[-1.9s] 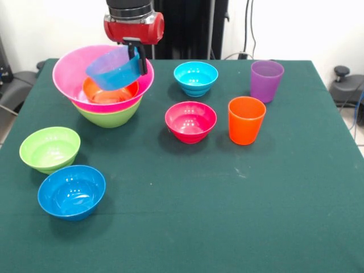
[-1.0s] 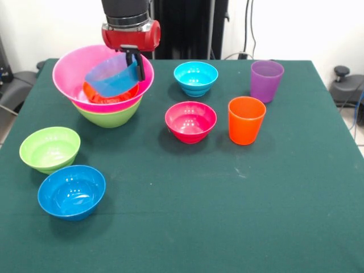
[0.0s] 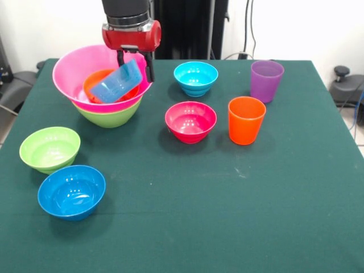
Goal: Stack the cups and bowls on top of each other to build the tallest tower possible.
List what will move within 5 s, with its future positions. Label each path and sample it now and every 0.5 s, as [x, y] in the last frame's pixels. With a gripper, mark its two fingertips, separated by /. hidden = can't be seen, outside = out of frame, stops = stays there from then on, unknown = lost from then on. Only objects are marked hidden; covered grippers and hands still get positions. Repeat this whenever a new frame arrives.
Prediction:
translucent blue bowl: [117, 82] [123, 80] [135, 76] [125, 128] [116, 136] [129, 132] [120, 134] [118, 141] stops
gripper: [150, 80]/[132, 79] [156, 77]/[137, 76] [173, 71]/[152, 71] [176, 74]/[162, 74] [175, 76]/[175, 76] [189, 79]/[189, 79] [230, 104]/[229, 104] [261, 118]/[235, 120] [251, 125]/[226, 127] [236, 121]/[211, 122] [229, 115]/[202, 116]

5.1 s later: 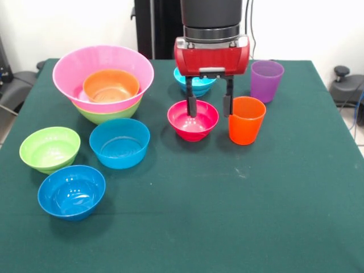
gripper: [225, 115]/[199, 115] [223, 114]/[197, 114] [223, 113]/[197, 113] [224, 115]/[199, 115] [225, 118]/[202, 119] [221, 123]/[199, 123] [215, 123]/[194, 122] [219, 122]/[198, 122] [220, 122]/[201, 122] [219, 130]/[201, 129] [210, 130]/[199, 129]

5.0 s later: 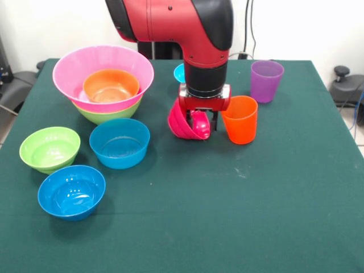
small pinkish-red bowl: [188, 118] [182, 114] [181, 117] [180, 117] [180, 117] [180, 119] [180, 125] [174, 130] stops
orange cup: [239, 119] [239, 119] [238, 119] [240, 120] [244, 121] stops
gripper: [214, 130]/[197, 129] [205, 129]/[205, 129] [203, 127]/[203, 127] [208, 127]/[190, 126] [207, 127]/[189, 125] [204, 118]/[184, 116] [204, 105]/[182, 102] [206, 105]/[184, 102] [190, 103]/[168, 100] [154, 88]/[133, 84] [152, 89]/[131, 84]

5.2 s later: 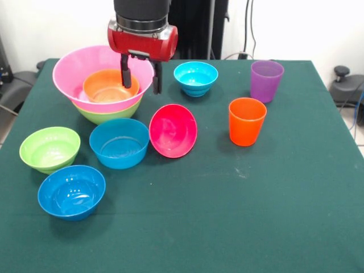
small pinkish-red bowl: [173, 131] [173, 131] [173, 131] [173, 131] [173, 130] [176, 126] [180, 121] [196, 117] [215, 95] [213, 51] [173, 29]
gripper: [154, 92]/[133, 88] [164, 108]/[143, 104] [167, 119]/[147, 116] [165, 122]/[146, 119] [166, 122]/[147, 119] [178, 114]/[159, 111] [180, 109]/[170, 108] [181, 113]/[181, 113] [197, 87]/[197, 87] [201, 35]/[201, 35] [149, 17]/[149, 17]

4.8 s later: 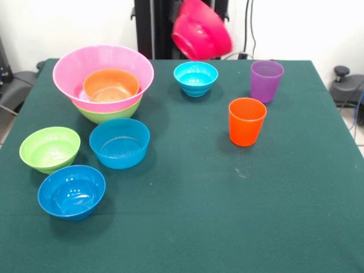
small pinkish-red bowl: [201, 30] [130, 28] [97, 32] [109, 38] [119, 42] [111, 50] [112, 58] [126, 64] [131, 81] [115, 136] [120, 138]
gripper: [177, 21]/[177, 21] [110, 18]/[110, 18] [83, 21]/[83, 21] [96, 29]/[96, 29] [106, 32]/[106, 32] [96, 39]/[96, 39] [98, 50]/[98, 50] [111, 55]/[111, 55] [120, 56]/[114, 55] [127, 57]/[107, 54] [133, 58]/[112, 55]

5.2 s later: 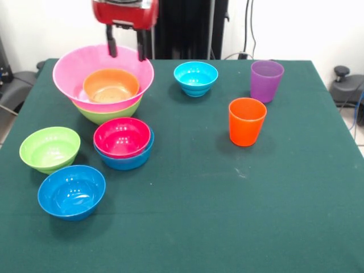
gripper: [139, 59]/[118, 56] [194, 78]/[171, 77] [216, 109]/[193, 108] [202, 131]/[180, 130] [201, 137]/[179, 137] [192, 140]/[170, 139] [186, 141]/[164, 139] [184, 141]/[162, 139] [174, 141]/[153, 139] [176, 144]/[155, 143] [172, 149]/[153, 147]

